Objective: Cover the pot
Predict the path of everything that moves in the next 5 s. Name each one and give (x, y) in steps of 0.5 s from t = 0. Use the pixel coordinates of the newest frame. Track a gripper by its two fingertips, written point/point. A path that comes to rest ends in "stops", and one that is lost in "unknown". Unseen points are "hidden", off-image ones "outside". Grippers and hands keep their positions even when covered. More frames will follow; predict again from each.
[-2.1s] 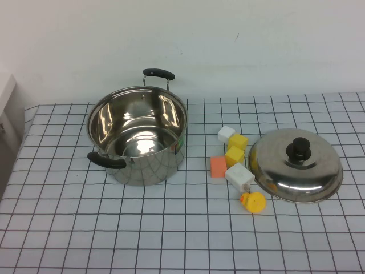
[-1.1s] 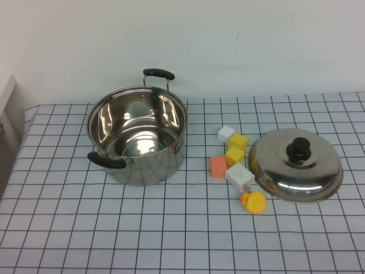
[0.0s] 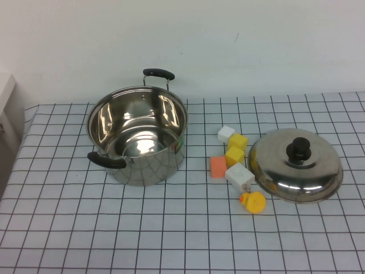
steel pot lid with black knob: (295, 165) (295, 165) (295, 165) (295, 165) (295, 162) (281, 147) (225, 124) (168, 102) (143, 102) (139, 111) (138, 115)
robot's right gripper: outside (354, 98)/outside (287, 121)/(314, 118) (292, 130)/(317, 130) (288, 146)/(310, 145) (290, 105)/(307, 102) (250, 56)/(267, 47) (146, 59)/(161, 50) (130, 73)/(145, 67) (127, 87)/(141, 80) (123, 88)/(136, 81)

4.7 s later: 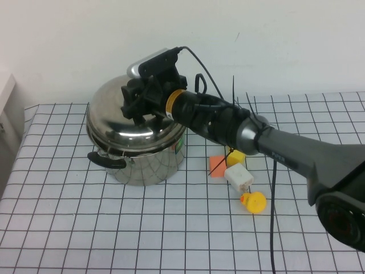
steel pot lid with black knob: (137, 112) (139, 116) (137, 119) stops
robot's right gripper: (125, 90)/(139, 82) (123, 88)/(137, 80) (125, 97)/(138, 90) (124, 99)/(137, 92) (121, 100)/(144, 88) outside (215, 60)/(215, 60) outside outside outside outside

